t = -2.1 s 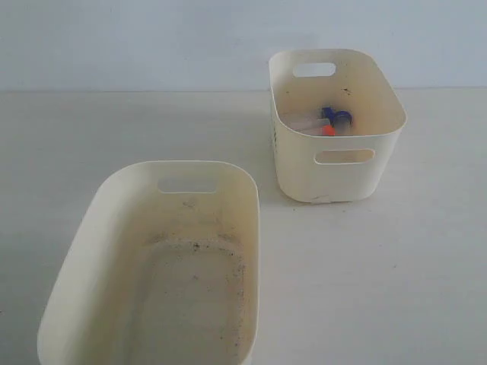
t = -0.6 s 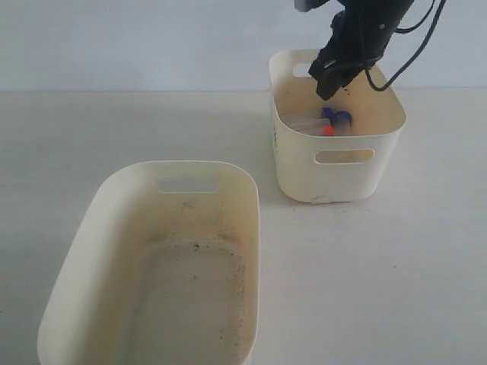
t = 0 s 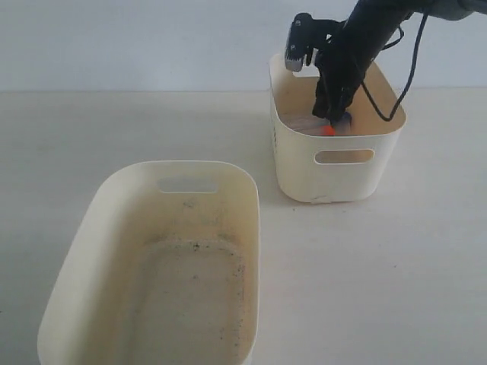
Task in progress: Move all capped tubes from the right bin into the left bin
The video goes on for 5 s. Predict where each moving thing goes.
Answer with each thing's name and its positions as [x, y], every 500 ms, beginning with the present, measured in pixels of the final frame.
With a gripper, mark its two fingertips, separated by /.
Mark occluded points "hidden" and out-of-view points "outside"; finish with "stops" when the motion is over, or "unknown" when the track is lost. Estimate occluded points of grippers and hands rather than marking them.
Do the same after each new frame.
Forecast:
clear tube with orange cap: [312, 132] [312, 132] hidden hidden [321, 89] [314, 19] [280, 42] [242, 148] [204, 254] [181, 318] [184, 313]
robot's right gripper: [317, 113]/[321, 92] [322, 141]/[319, 120] [321, 143]/[317, 122] [321, 151]/[318, 133] [324, 98]/[323, 78] [334, 18]/outside [222, 71]/[248, 73] [152, 261]/[183, 245] [144, 258]/[187, 237] [299, 52]/[299, 52] [331, 79]/[331, 79]

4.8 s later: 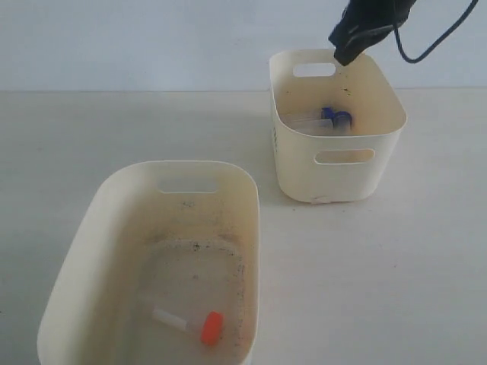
clear tube with orange cap: [181, 318] [187, 306] [184, 310] [181, 315] [184, 309] stops
robot's right gripper: [338, 57]/[338, 57] [324, 101]/[324, 101] [319, 111]/[319, 111] [309, 115]/[309, 112] [311, 137]/[307, 109] [311, 136]/[307, 108] [315, 138]/[310, 115] [318, 145]/[312, 117] [321, 139]/[314, 109] [320, 139]/[314, 105] [322, 139]/[317, 114]

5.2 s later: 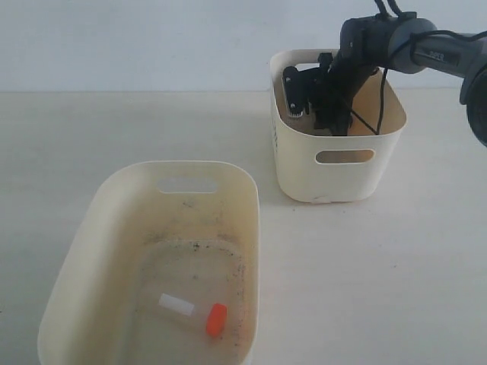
clear tube with orange cap: [183, 310] [183, 310] [183, 310] [183, 310] [183, 310] [191, 302] [204, 289] [212, 274] stops
clear tube with orange cap: [309, 128] [303, 122] [313, 56] [295, 31] [220, 107] [178, 212] [174, 296] [184, 360] hidden hidden hidden
robot's right gripper: [322, 132]/[319, 117] [317, 134]/[316, 118] [331, 79]/[333, 62] [291, 51]/[305, 45] [251, 127]/[268, 122] [150, 272]/[173, 250] [130, 262]/[189, 216] [260, 102]/[261, 100] [367, 50]/[367, 49] [344, 85]/[344, 85] [321, 109]/[321, 107]

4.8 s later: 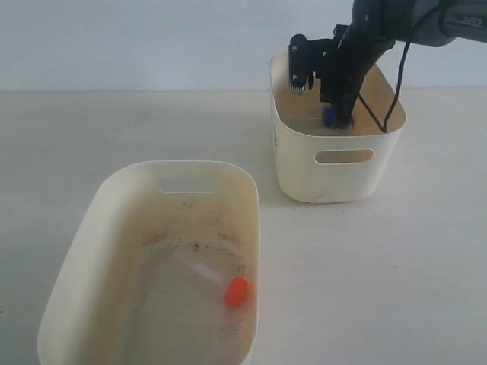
clear tube with blue cap: [310, 119] [310, 119] [310, 119] [310, 119] [310, 119] [293, 116] [251, 109] [208, 102] [185, 229] [167, 313] [167, 309]
robot's right gripper: [327, 97]/[327, 96] [318, 130]/[315, 102] [315, 130]/[311, 101] [310, 133]/[307, 104] [309, 127]/[307, 111] [320, 99]/[318, 82] [326, 43]/[334, 24] outside [153, 228]/[179, 214] [152, 248]/[196, 224] outside

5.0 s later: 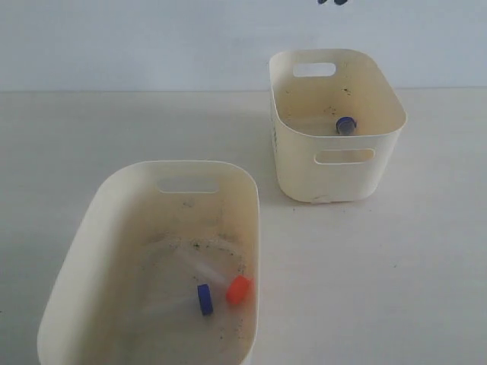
cream bin with checkered print: [335, 126] [335, 126] [335, 126] [335, 126] [335, 126] [337, 126] [338, 127] [340, 127] [341, 127] [347, 125] [350, 123]
robot's right gripper: outside [312, 95]/[339, 92] [319, 117]/[350, 115] [305, 133]/[360, 128] [309, 132]/[364, 124] [309, 132]/[364, 123] [309, 137]/[364, 129] [310, 153]/[363, 144] [315, 156]/[367, 145] [329, 155]/[366, 146] [345, 154]/[367, 147]

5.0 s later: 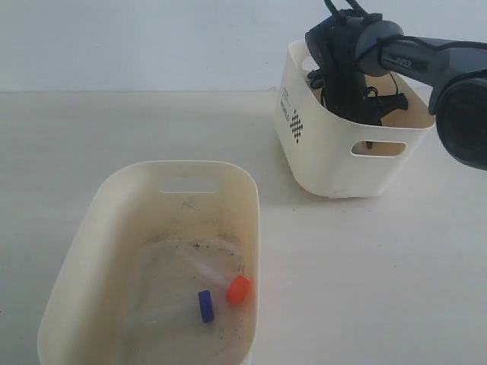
clear tube with blue cap: [168, 315] [168, 315] [168, 315] [169, 312] [170, 308] [170, 305] [170, 310] stops
clear tube with blue cap: hidden hidden [345, 109] [273, 194] [202, 279] [130, 363] stops
cream bin with checkered print: [350, 123] [348, 121] [326, 130] stops
robot's right gripper: [345, 154]/[367, 147] [345, 153]/[363, 148] [334, 111]/[354, 108] [320, 33]/[344, 33] [160, 227]/[200, 216] [150, 268]/[174, 259] [158, 260]/[159, 259] [158, 260]/[159, 259] [134, 247]/[134, 247] [189, 297]/[190, 297] [356, 236]/[357, 236]

